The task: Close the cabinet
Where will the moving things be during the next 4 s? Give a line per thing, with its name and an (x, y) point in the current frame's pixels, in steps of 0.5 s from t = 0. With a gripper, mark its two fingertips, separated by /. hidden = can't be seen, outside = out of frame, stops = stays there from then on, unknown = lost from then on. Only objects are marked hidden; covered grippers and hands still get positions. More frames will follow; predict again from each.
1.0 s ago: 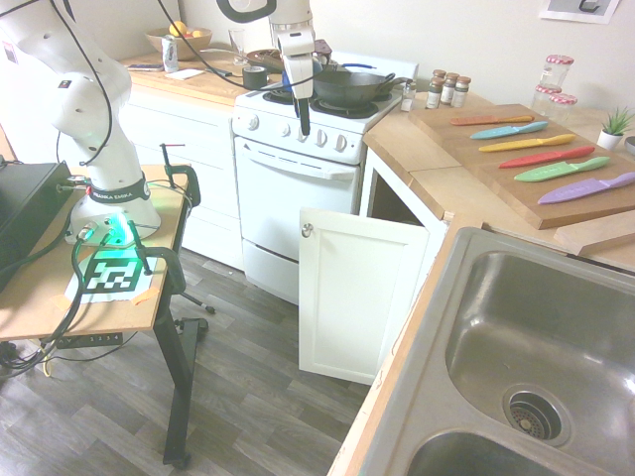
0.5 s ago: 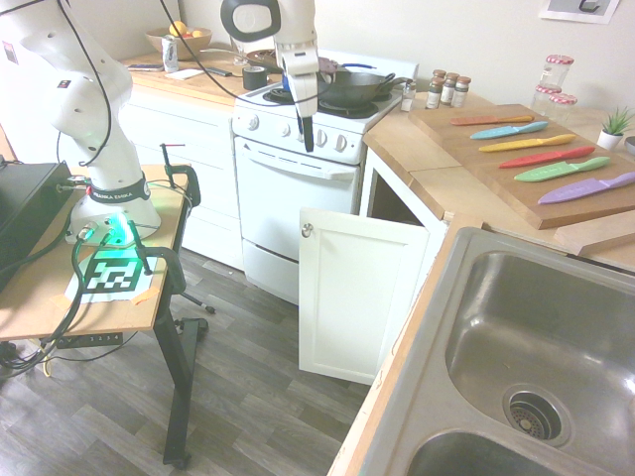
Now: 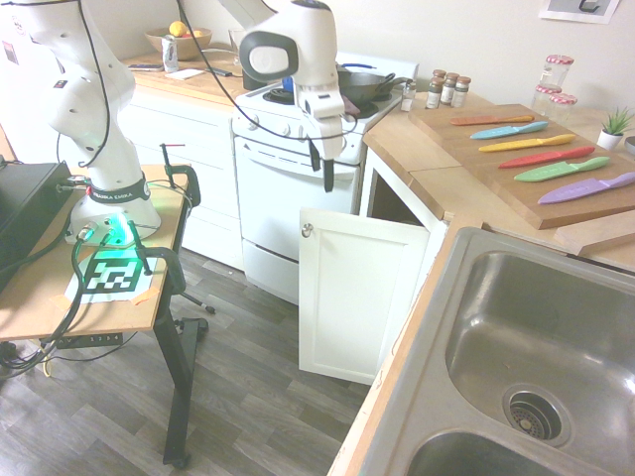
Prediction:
gripper: (325, 182)/(316, 166) (344, 210)/(332, 194) (353, 231)/(338, 215) (358, 236)/(340, 222) (360, 243)/(342, 230) (359, 241)/(346, 232) (358, 239)/(347, 232) (349, 231)/(349, 231) (351, 230)/(351, 230)

